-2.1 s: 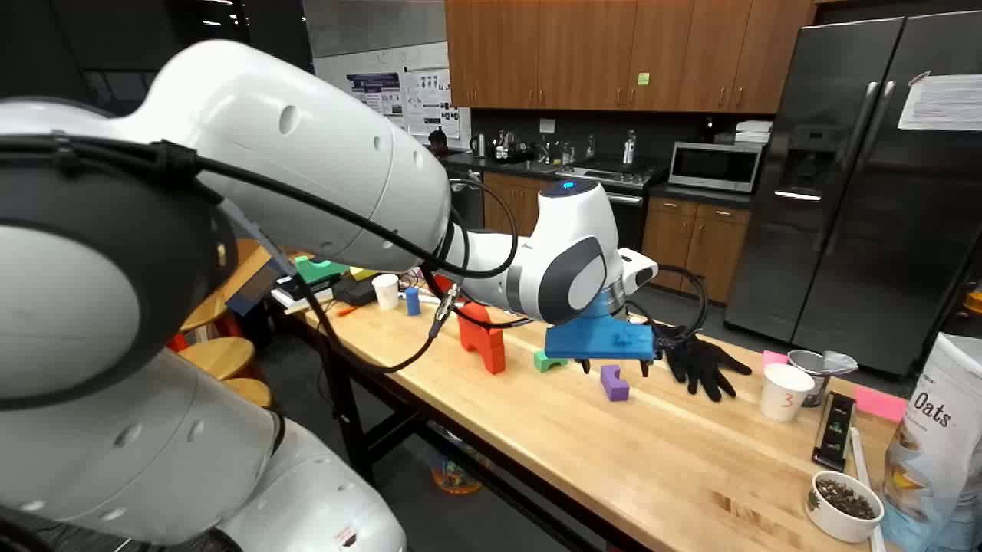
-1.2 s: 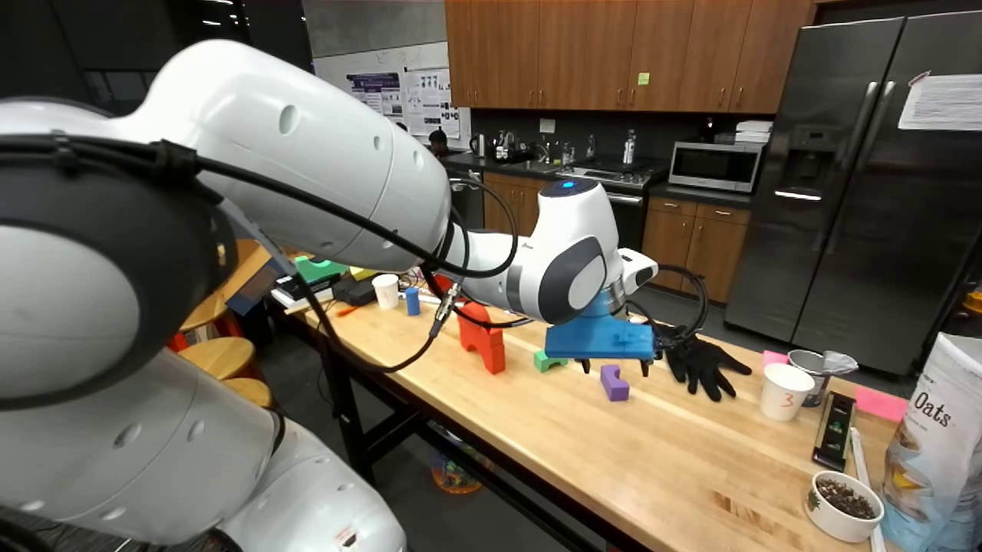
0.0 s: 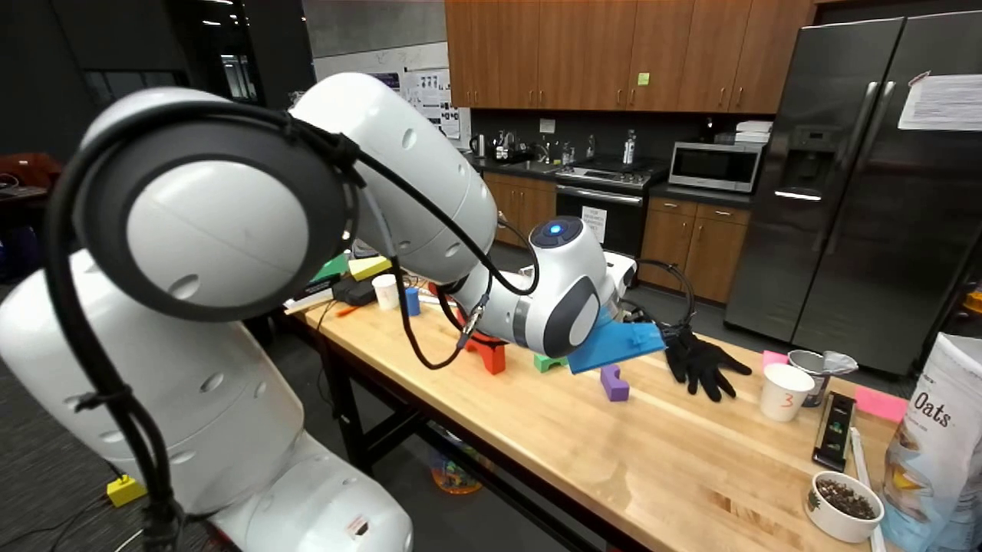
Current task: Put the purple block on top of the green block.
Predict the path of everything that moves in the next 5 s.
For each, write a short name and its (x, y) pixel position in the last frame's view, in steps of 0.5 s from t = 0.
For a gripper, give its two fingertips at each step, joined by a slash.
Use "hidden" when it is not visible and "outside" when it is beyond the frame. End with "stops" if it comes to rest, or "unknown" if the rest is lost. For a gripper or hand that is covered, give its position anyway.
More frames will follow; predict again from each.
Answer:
gripper: (641, 346)/(596, 359) (644, 359)/(600, 374) (621, 338)/(582, 356) (617, 363)/(576, 377) (633, 384)/(589, 395) (629, 384)/(586, 395) (634, 388)/(590, 400) (649, 375)/(606, 390) (634, 362)/(593, 378) (630, 370)/(590, 385) (637, 364)/(598, 381)

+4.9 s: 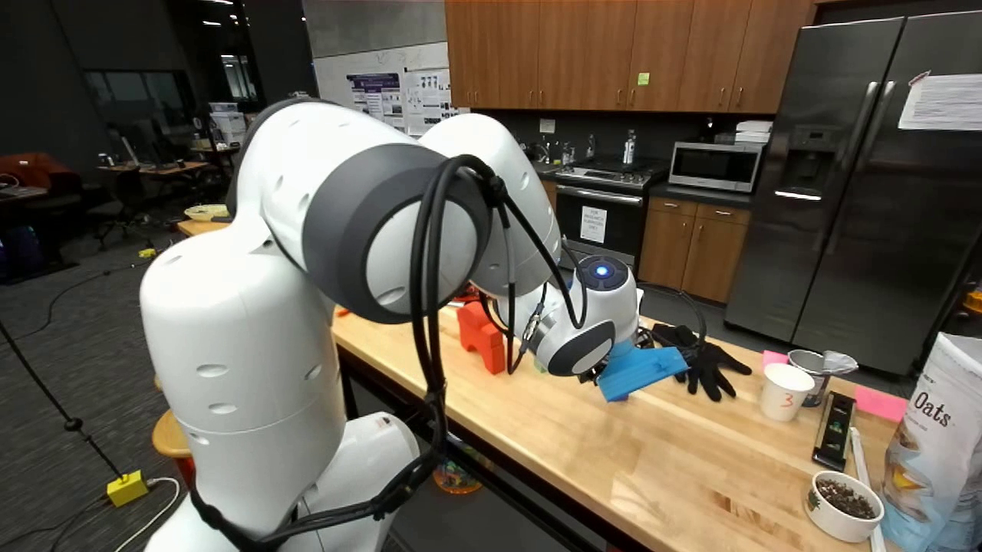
gripper: (636, 365)/(597, 382) (641, 358)/(604, 377) (622, 362)/(588, 378) (612, 373)/(579, 386) (614, 375)/(593, 383) (612, 376)/(604, 379) (623, 362)/(615, 366) (627, 342)/(619, 347) (613, 332)/(606, 338) (599, 328)/(592, 334) (597, 327)/(590, 334)

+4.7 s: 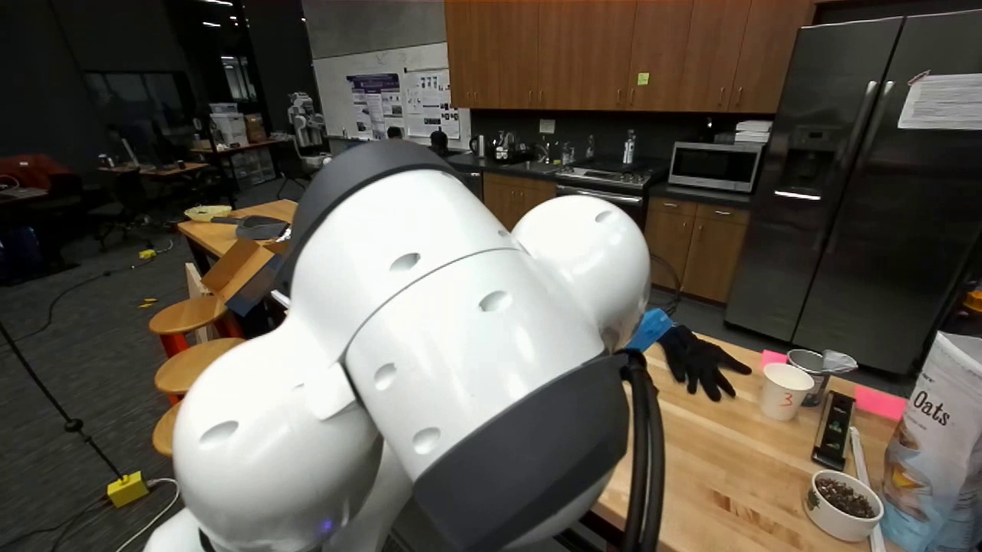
gripper: (596, 326)/(589, 332) (593, 328)/(586, 335) (588, 332)/(581, 339) (592, 343)/(585, 350) (608, 346)/(601, 353) (608, 346)/(601, 353) (608, 346)/(601, 353) (609, 352)/(605, 361) (607, 331)/(607, 340) (597, 301)/(600, 309) (579, 303)/(581, 311)

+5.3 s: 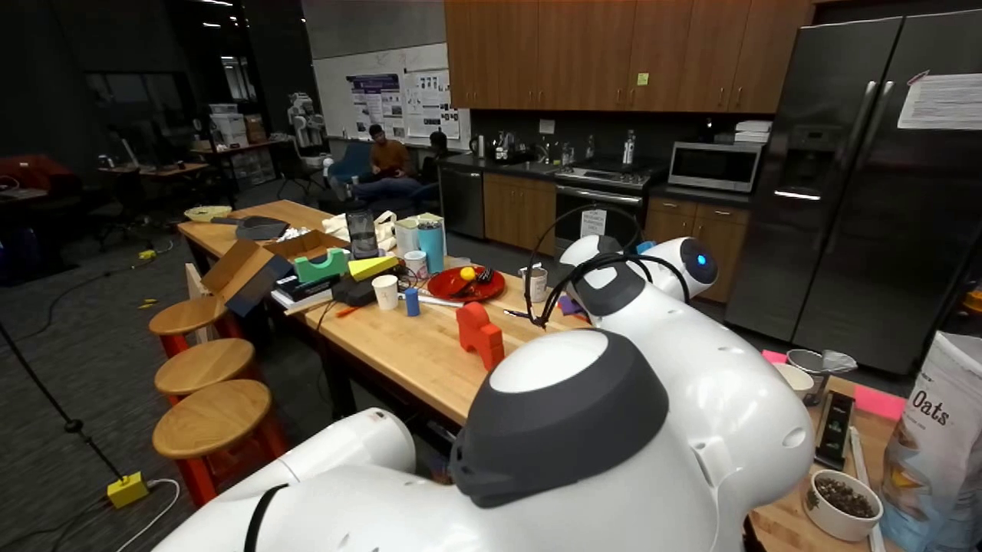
purple block: (572, 305) (573, 318) (570, 326) (562, 335) (559, 340) (559, 342) (560, 344) (559, 345) (558, 346) (562, 344) (566, 337)
gripper: (575, 303)/(578, 312) (575, 317)/(577, 325) (572, 330)/(574, 338) (563, 334)/(566, 342) (555, 338)/(558, 346) (555, 344)/(557, 352) (559, 343)/(561, 351) (558, 344)/(561, 352) (557, 347)/(560, 355) (567, 342)/(570, 350) (570, 336)/(573, 344)

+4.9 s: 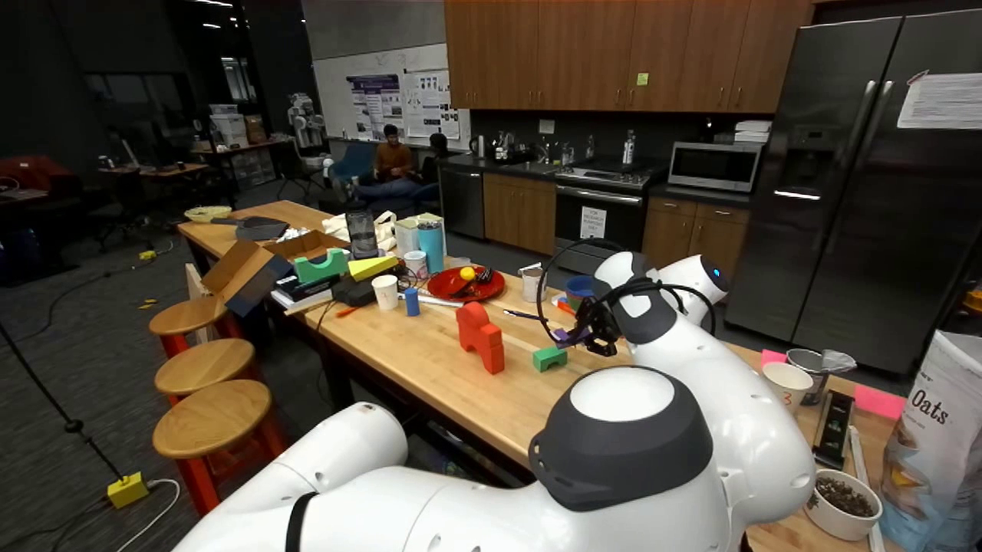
purple block: (566, 337) (566, 337) (557, 327) (546, 328) (542, 327) (548, 327) (551, 327) (554, 331) (549, 336) (547, 341) (549, 345)
gripper: (570, 336)/(573, 344) (569, 335)/(572, 343) (558, 325)/(564, 332) (540, 327)/(546, 334) (542, 326)/(547, 333) (548, 324)/(553, 331) (552, 324)/(556, 331) (556, 330)/(560, 337) (549, 333)/(553, 340) stops

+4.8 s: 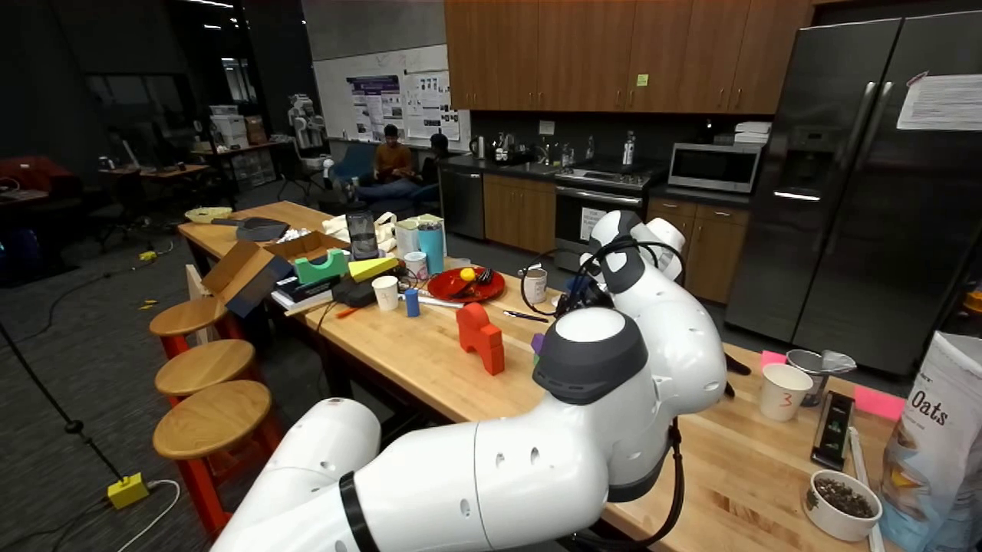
gripper: (548, 339)/(552, 346) (547, 335)/(558, 351) (545, 321)/(565, 347) (532, 298)/(556, 323) (509, 290)/(538, 312) (486, 267)/(519, 282) (465, 235)/(500, 238) (449, 228)/(482, 227) (405, 251)/(434, 253) (380, 255)/(407, 258) (378, 245)/(405, 249)

